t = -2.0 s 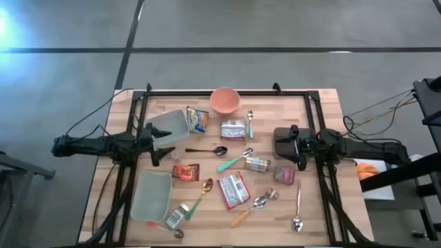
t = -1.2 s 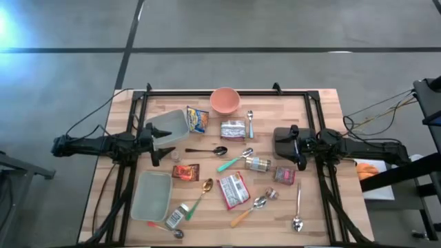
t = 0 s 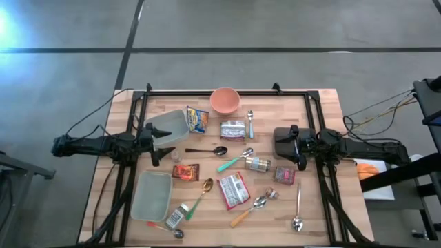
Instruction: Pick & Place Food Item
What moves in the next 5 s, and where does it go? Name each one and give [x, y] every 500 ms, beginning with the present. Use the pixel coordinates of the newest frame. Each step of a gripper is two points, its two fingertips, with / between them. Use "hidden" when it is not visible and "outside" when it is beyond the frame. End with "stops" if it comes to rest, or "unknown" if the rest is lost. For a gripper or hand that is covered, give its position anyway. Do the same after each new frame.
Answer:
robot's left gripper: [172, 134]/[175, 148] [172, 134]/[175, 148] [172, 134]/[175, 148] [172, 134]/[175, 146] [174, 143]/[172, 157] [178, 147]/[179, 162] [176, 150]/[179, 165] [170, 150]/[177, 164] [169, 147]/[177, 161] [171, 148]/[178, 161] [172, 150]/[177, 159]
robot's right gripper: [277, 154]/[275, 142] [277, 154]/[275, 142] [277, 154]/[275, 142] [275, 150]/[275, 137] [275, 146]/[276, 133] [281, 138]/[280, 127] [287, 142]/[284, 129] [281, 140]/[281, 128] stops

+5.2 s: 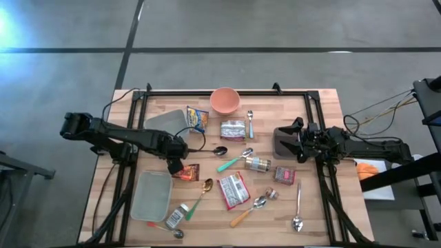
robot's left gripper: [173, 151]/[176, 157] [174, 155]/[177, 161] [180, 154]/[183, 160] [185, 148]/[189, 155] [176, 135]/[180, 141] [163, 120]/[168, 124] [153, 123]/[159, 127] [157, 131]/[163, 134] stops

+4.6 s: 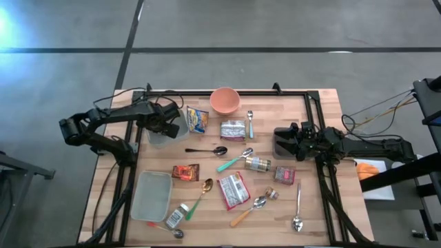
robot's left gripper: [157, 129]/[164, 131] [156, 130]/[165, 133] [155, 128]/[168, 133] [161, 124]/[173, 131] [186, 129]/[194, 140] [195, 124]/[201, 137] [203, 125]/[207, 138] [203, 123]/[207, 135] [201, 123]/[205, 135] [203, 127]/[204, 131] [203, 129]/[203, 129]

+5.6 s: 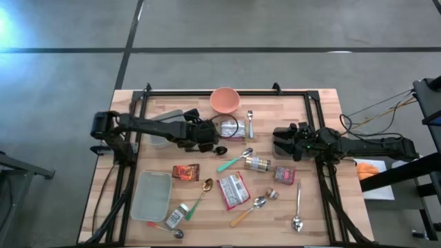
blue snack bag: [197, 123] [200, 128] [203, 132] [205, 136] [194, 149] [179, 169] [169, 182] [157, 183] [149, 184] stops
robot's left gripper: [205, 125]/[205, 125] [204, 124]/[204, 124] [203, 128]/[203, 128] [200, 132]/[200, 132] [189, 146]/[189, 146] [171, 166]/[171, 166] [161, 181]/[161, 181] [151, 182]/[151, 182] [148, 179]/[148, 179] [150, 180]/[150, 180] [147, 183]/[147, 183]

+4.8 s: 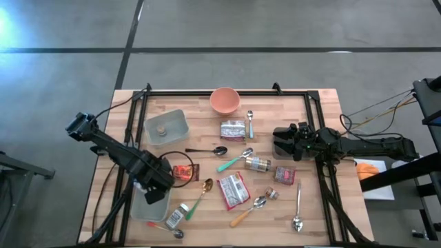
blue snack bag: [147, 184] [145, 183] [144, 183] [146, 180] [147, 178] [148, 178] [149, 178] stops
robot's left gripper: [149, 182]/[149, 182] [148, 182]/[148, 182] [146, 177]/[146, 177] [155, 172]/[155, 172] [152, 171]/[152, 171] [154, 170]/[154, 170] [153, 166]/[156, 173] [152, 164]/[156, 173] [149, 156]/[154, 165] [150, 153]/[155, 162] [149, 157]/[154, 165]

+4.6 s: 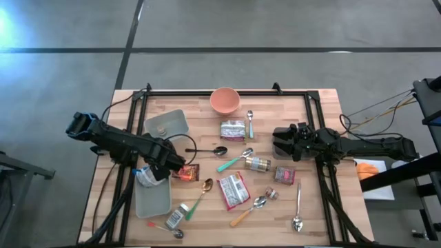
black spoon: [208, 150] [208, 150] [208, 150] [208, 150] [208, 150] [208, 150] [208, 150] [208, 151] [208, 152] [217, 148] [227, 142]
robot's left gripper: [150, 153]/[155, 162] [149, 158]/[153, 166] [150, 156]/[155, 164] [164, 150]/[169, 158] [194, 155]/[196, 164] [205, 146]/[206, 155] [207, 143]/[208, 152] [209, 145]/[210, 153] [210, 154]/[210, 155] [212, 153]/[212, 153] [237, 137]/[237, 137]

